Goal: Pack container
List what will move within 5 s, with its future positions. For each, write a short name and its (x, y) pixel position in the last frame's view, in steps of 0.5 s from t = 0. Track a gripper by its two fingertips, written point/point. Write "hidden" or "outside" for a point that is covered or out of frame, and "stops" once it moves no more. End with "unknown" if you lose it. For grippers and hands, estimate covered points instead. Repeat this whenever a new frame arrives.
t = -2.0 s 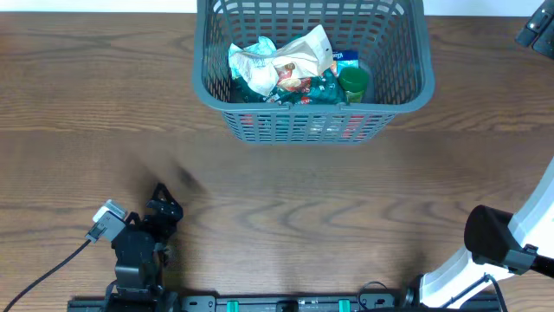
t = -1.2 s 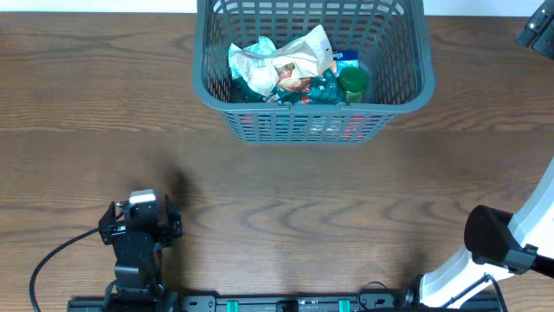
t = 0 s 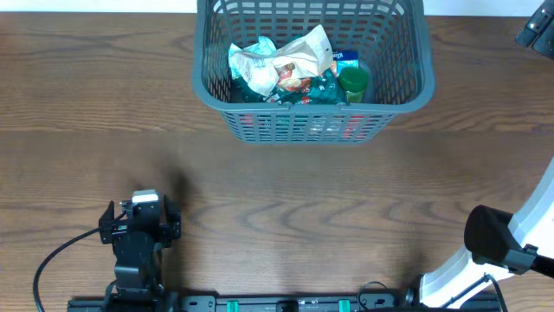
right gripper: outside outside outside outside outside outside (399, 96)/(473, 84) (385, 136)/(452, 123) (376, 159)/(438, 146) (374, 166)/(435, 153) (374, 167)/(435, 155)

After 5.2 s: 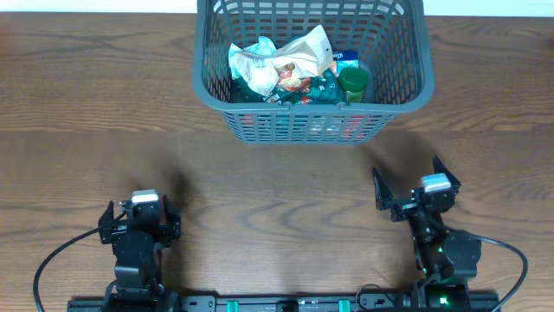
left gripper: (112, 201)/(165, 195) (112, 201)/(165, 195) (112, 201)/(165, 195) (112, 201)/(165, 195) (112, 201)/(165, 195) (112, 201)/(165, 195) (112, 201)/(165, 195) (110, 198)/(164, 191) (108, 196)/(162, 189) (106, 194)/(161, 185) (104, 185)/(160, 175)

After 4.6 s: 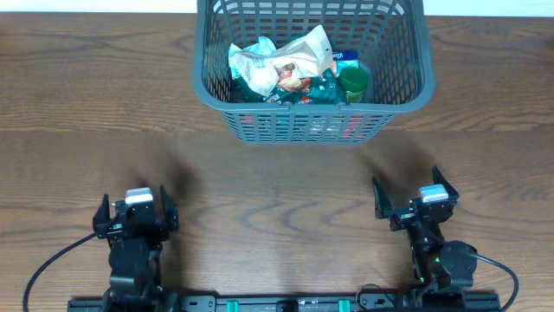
left gripper: (106, 193)/(161, 185) (104, 183)/(159, 172) (104, 182)/(160, 172) (105, 182)/(160, 172) (105, 182)/(160, 172) (105, 182)/(160, 172) (106, 183)/(159, 170) stops

